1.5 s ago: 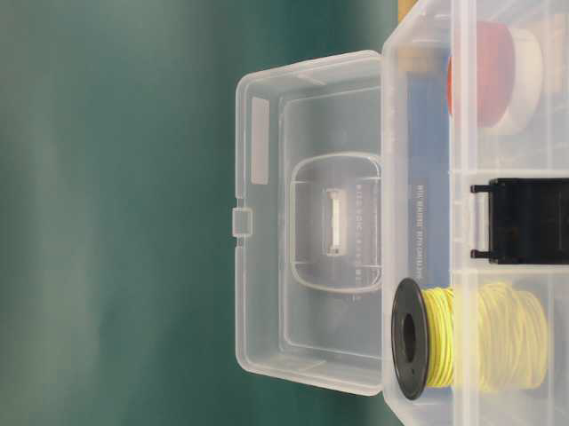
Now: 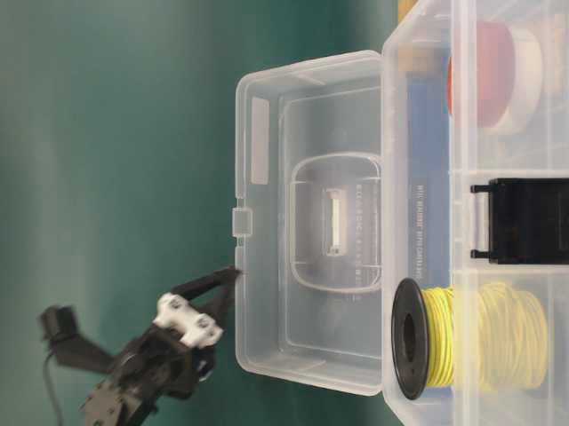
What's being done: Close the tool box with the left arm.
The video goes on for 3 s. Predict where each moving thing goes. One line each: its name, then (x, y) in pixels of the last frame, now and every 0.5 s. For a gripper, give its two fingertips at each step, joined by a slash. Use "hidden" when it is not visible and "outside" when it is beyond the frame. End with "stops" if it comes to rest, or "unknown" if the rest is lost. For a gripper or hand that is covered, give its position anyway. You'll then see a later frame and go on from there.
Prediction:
translucent plastic tool box lid: (311, 223) (307, 223) (290, 223) (286, 222) (381, 220) stops
black robot gripper: (235, 270)/(240, 273) (246, 269)/(252, 273) (206, 277)/(212, 282) (235, 334)/(242, 343) outside outside outside

